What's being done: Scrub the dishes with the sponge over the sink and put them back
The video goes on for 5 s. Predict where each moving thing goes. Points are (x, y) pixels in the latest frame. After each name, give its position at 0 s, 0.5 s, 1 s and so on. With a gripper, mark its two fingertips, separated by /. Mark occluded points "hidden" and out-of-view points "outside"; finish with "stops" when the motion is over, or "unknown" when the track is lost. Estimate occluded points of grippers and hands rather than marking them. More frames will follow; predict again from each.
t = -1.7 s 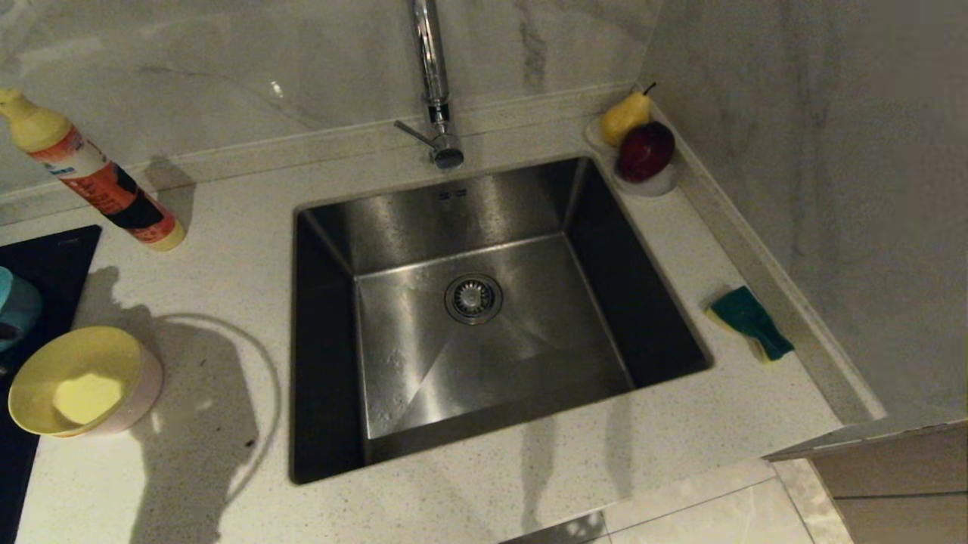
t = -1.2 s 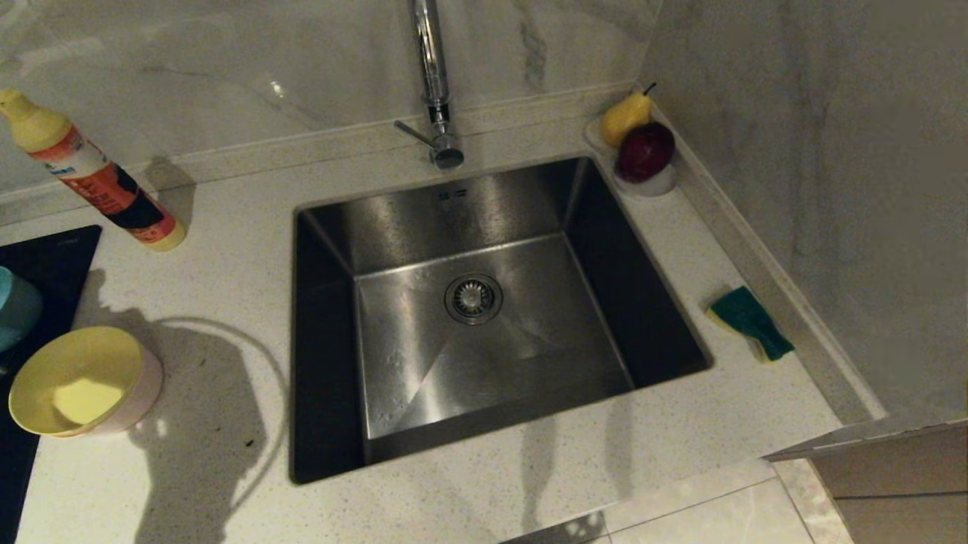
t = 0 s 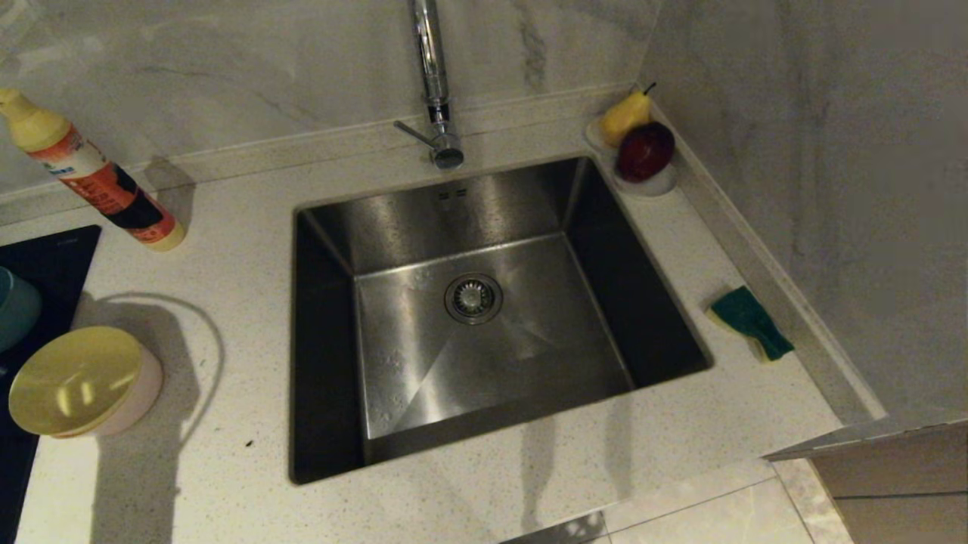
blue bowl: (5, 308) (5, 308) (4, 313) (4, 318) (3, 323) hidden hidden hidden hidden (6, 269) (38, 301)

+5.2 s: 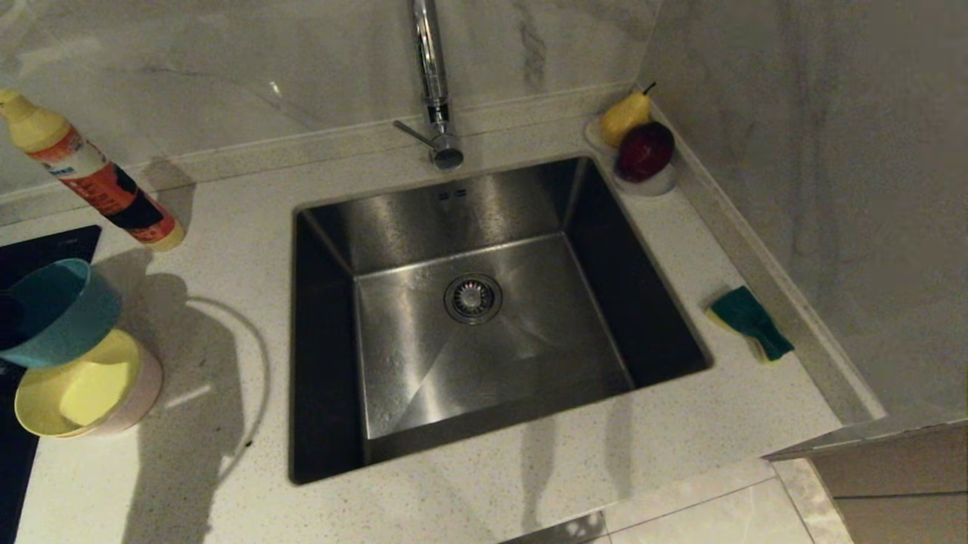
blue bowl: (54, 313) (69, 305) (71, 314) (71, 324) (71, 334) (72, 340) (72, 345) (73, 354) (67, 359) stops
yellow bowl: (80, 381) (80, 381) (82, 381) (83, 382) (84, 382) (85, 373) (85, 360) (82, 359) (75, 362) stops
pink bowl: (94, 384) (94, 384) (95, 384) (96, 384) (97, 384) (98, 374) (99, 360) (96, 359) (88, 363) stops
robot's left gripper: (14, 349)/(17, 347) (33, 340)/(36, 338) (34, 346)/(37, 343) (32, 347)/(35, 345) (23, 356)/(26, 353) (32, 378)/(35, 376) (31, 375)/(34, 373) (27, 382)/(38, 374) outside/(43, 321) outside outside

